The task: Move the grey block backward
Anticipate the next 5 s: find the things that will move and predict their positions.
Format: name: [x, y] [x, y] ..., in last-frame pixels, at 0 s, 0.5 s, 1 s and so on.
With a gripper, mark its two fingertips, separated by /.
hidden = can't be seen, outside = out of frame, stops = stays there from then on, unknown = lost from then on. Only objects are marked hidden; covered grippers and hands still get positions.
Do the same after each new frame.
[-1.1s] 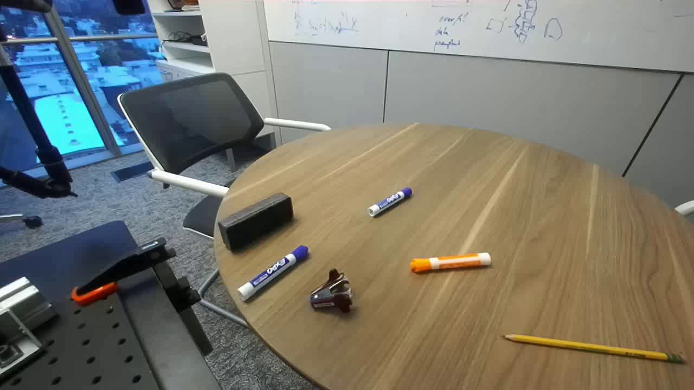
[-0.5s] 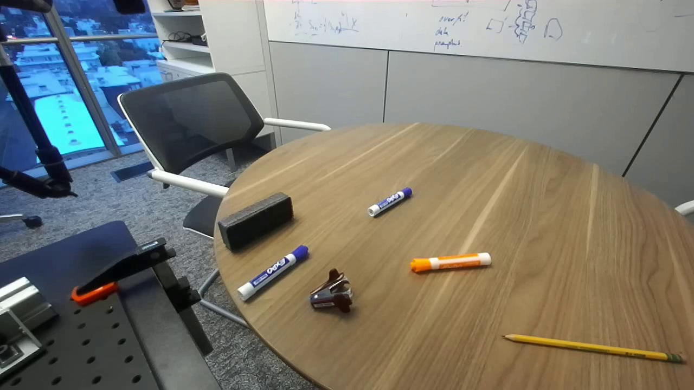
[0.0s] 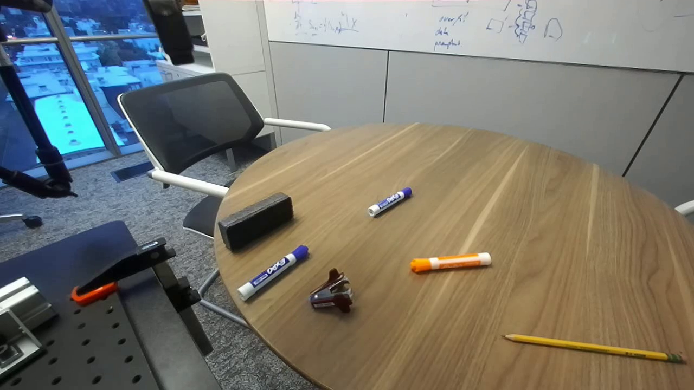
dark grey block: [256, 221] [256, 221] [256, 221] [256, 221] [259, 219] [263, 194] [268, 166] [273, 137] [297, 142] [306, 152] [308, 160]
gripper: [179, 54]/[183, 63] [255, 176]/[244, 154] [243, 211]/[232, 186] [250, 210]/[240, 187] [262, 213]/[253, 191] [262, 221]/[254, 202] [263, 216]/[260, 209] [274, 146]/[272, 141] [301, 140]/[300, 134] [309, 166]/[310, 160] [300, 150]/[303, 139]

